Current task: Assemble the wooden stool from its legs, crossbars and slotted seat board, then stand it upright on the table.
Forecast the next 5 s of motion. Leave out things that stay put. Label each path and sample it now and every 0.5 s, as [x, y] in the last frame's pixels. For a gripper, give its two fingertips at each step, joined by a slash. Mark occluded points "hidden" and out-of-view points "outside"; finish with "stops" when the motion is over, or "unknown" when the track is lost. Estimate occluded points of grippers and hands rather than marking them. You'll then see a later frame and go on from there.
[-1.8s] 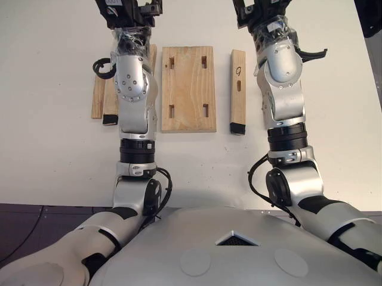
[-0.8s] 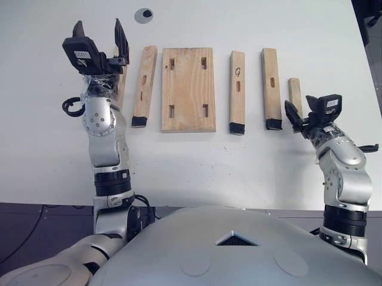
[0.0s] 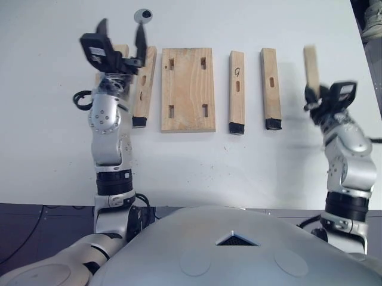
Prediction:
short wooden crossbar with black tape: [312, 73] [220, 20] [205, 27] [149, 32] [105, 38] [104, 46] [104, 55] [103, 63] [104, 62] [103, 62] [117, 53]
wooden leg with black-taped end: [116, 84] [116, 84] [116, 84] [116, 84] [116, 84] [116, 84] [117, 84] [117, 84] [119, 83] [119, 81] [139, 72]
left gripper: [106, 18]/[141, 21] [198, 4]/[226, 0] [194, 0]/[207, 0] [137, 7]/[146, 6] [92, 15]/[98, 13] [93, 25]/[99, 23] [94, 35]/[101, 34] [96, 49]/[105, 49] [99, 77]/[119, 80] [102, 94]/[126, 97] [122, 90]/[140, 93]
right gripper: [307, 85]/[320, 85] [222, 39]/[235, 21] [215, 54]/[227, 35] [222, 56]/[236, 37] [227, 58]/[243, 40] [225, 60]/[241, 41] [223, 61]/[239, 43] [222, 63]/[237, 45] [221, 68]/[237, 49] [221, 70]/[236, 52] [219, 61]/[229, 49]

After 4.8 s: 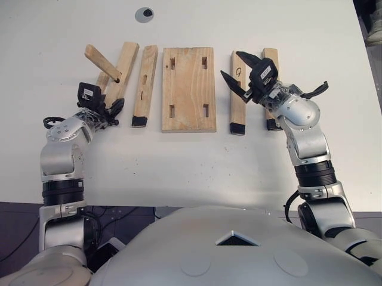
short wooden crossbar with black tape: [103, 63] [139, 38] [176, 12] [180, 13] [187, 29] [195, 55] [202, 64] [199, 74] [186, 85] [182, 89] [183, 92]
wooden leg with black-taped end: [119, 80] [168, 60] [217, 39] [221, 43] [231, 50] [245, 61] [252, 67] [249, 69] [233, 71] [228, 74] [231, 78]
wooden leg marked 9: [238, 92] [238, 92] [238, 92] [238, 92] [238, 92] [238, 92] [238, 92] [238, 92] [238, 92] [246, 94] [259, 96]
left gripper: [104, 95]/[124, 98] [148, 83]/[166, 86] [192, 70]/[208, 73] [180, 70]/[192, 72] [160, 62]/[171, 61] [135, 48]/[147, 43] [130, 47]/[141, 41] [128, 46]/[140, 40] [129, 50]/[140, 43] [127, 53]/[138, 47] [126, 55]/[137, 49]
right gripper: [220, 70]/[236, 52] [217, 47]/[220, 44] [214, 24]/[204, 36] [216, 27]/[208, 37] [220, 46]/[215, 45] [224, 74]/[226, 59] [230, 86]/[232, 66] [229, 91]/[229, 70] [216, 95]/[215, 73] [216, 101]/[217, 79] [229, 100]/[241, 78]

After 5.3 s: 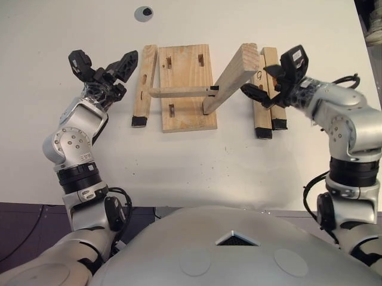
wooden leg marked 9: [260, 97] [260, 97] [258, 97] [254, 61] [250, 25] [229, 11] [185, 33] [140, 54] [118, 71] [128, 83] [138, 82]
wooden leg with black-taped end: [274, 88] [274, 88] [283, 86] [286, 86] [289, 85] stops
left gripper: [126, 57]/[137, 51] [125, 62]/[135, 55] [125, 64]/[136, 58] [143, 39]/[155, 36] [160, 15]/[174, 13] [165, 8]/[179, 9] [153, 26]/[164, 31] [141, 45]/[149, 54] [140, 63]/[145, 77] [156, 80]/[159, 102] [165, 82]/[167, 104]
right gripper: [241, 87]/[263, 68] [245, 99]/[270, 94] [245, 103]/[270, 95] [244, 63]/[264, 58] [243, 24]/[258, 22] [243, 0]/[255, 0] [247, 0]/[259, 0] [251, 0]/[263, 0] [254, 0]/[265, 0] [254, 0]/[264, 0] [254, 0]/[261, 0]

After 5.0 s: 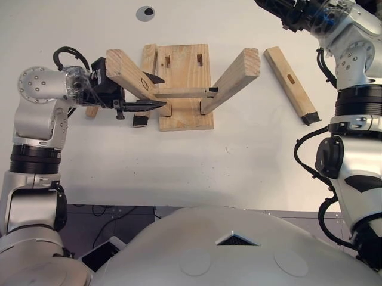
slotted wooden seat board: [185, 87] [187, 89] [185, 91] [190, 94] [202, 101] [212, 107] stops
short wooden crossbar with black tape: [183, 93] [181, 89] [183, 92] [198, 90] [234, 80] [258, 67] [236, 44] [231, 39] stops
wooden leg with black-taped end: [231, 81] [228, 74] [230, 76] [236, 69] [250, 50] [251, 34] [205, 31] [195, 30] stops
wooden leg marked 1: [146, 86] [148, 86] [144, 86] [138, 87] [129, 89] [122, 91] stops
wooden leg marked 9: [138, 82] [140, 78] [140, 83] [165, 88] [230, 91] [280, 86] [269, 47] [266, 39] stops
left gripper: [165, 82]/[167, 104] [165, 78]/[167, 98] [149, 84]/[155, 112] [142, 76]/[153, 107] [149, 46]/[165, 76] [158, 34]/[176, 62] [170, 92]/[178, 118] [97, 77]/[123, 92] [84, 99]/[103, 103] [88, 108]/[99, 109] [104, 0]/[130, 0]
right gripper: [254, 0]/[261, 0] [243, 0]/[254, 0] [256, 73]/[262, 58] [264, 115]/[270, 93] [265, 114]/[275, 91] [262, 112]/[275, 90] [243, 114]/[255, 93] [249, 105]/[264, 87] [251, 99]/[267, 80] [251, 97]/[267, 79] [272, 0]/[292, 0]

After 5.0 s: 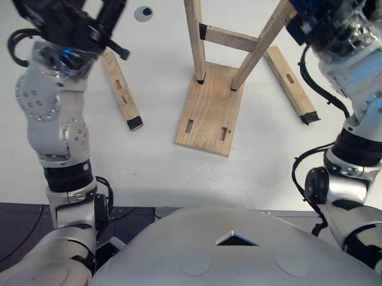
plain short wooden crossbar: hidden [190, 1] [245, 17] [300, 32] [317, 48] [309, 63] [308, 65] [308, 68] [307, 70] hidden hidden
wooden leg with black-taped end: [291, 85] [291, 85] [291, 85] [291, 85] [292, 86] [294, 86] [290, 88] [286, 89] [289, 80] [321, 26] [302, 10]
left gripper: [104, 0]/[130, 0] [167, 0]/[195, 10] [128, 0]/[161, 6] [89, 0]/[126, 2] [70, 1]/[107, 2] [66, 3]/[98, 5] [70, 10]/[100, 12] [73, 16]/[103, 18] [91, 19]/[121, 21] [169, 5]/[203, 6] [216, 0]/[248, 0]
right gripper: [272, 0]/[292, 0] [230, 0]/[248, 0] [268, 8]/[282, 7] [306, 17]/[316, 15] [315, 31]/[324, 28] [305, 48]/[313, 46] [299, 69]/[309, 63] [293, 90]/[305, 81] [291, 94]/[305, 83] [305, 27]/[322, 24] [289, 7]/[303, 1]

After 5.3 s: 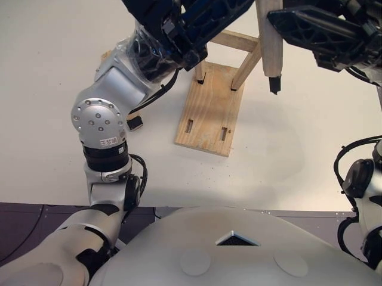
slotted wooden seat board: [211, 109] [211, 109] [211, 109] [211, 109] [211, 109] [213, 108] [216, 107] [217, 107] stops
plain short wooden crossbar: hidden hidden hidden hidden [220, 81] [221, 91] [222, 101] [224, 109] [225, 110] stops
wooden leg with black-taped end: [269, 15] [262, 26] [233, 41] [200, 56] [173, 70] [173, 80] [173, 89] [174, 97] [176, 99] [178, 101] [180, 102]
left gripper: [233, 0]/[260, 0] [244, 0]/[270, 0] [224, 25]/[246, 30] [198, 56]/[214, 68] [176, 82]/[188, 99] [178, 89]/[188, 108] [179, 97]/[188, 117] [175, 101]/[185, 121] [151, 94]/[166, 108] [127, 87]/[147, 96] [112, 82]/[136, 88]
right gripper: [267, 15]/[278, 1] [259, 36]/[268, 10] [258, 54]/[266, 28] [257, 73]/[267, 48] [257, 87]/[267, 64] [255, 87]/[267, 65] [253, 87]/[266, 66] [251, 88]/[266, 67] [251, 90]/[266, 70] [251, 93]/[267, 73] [251, 94]/[267, 75]

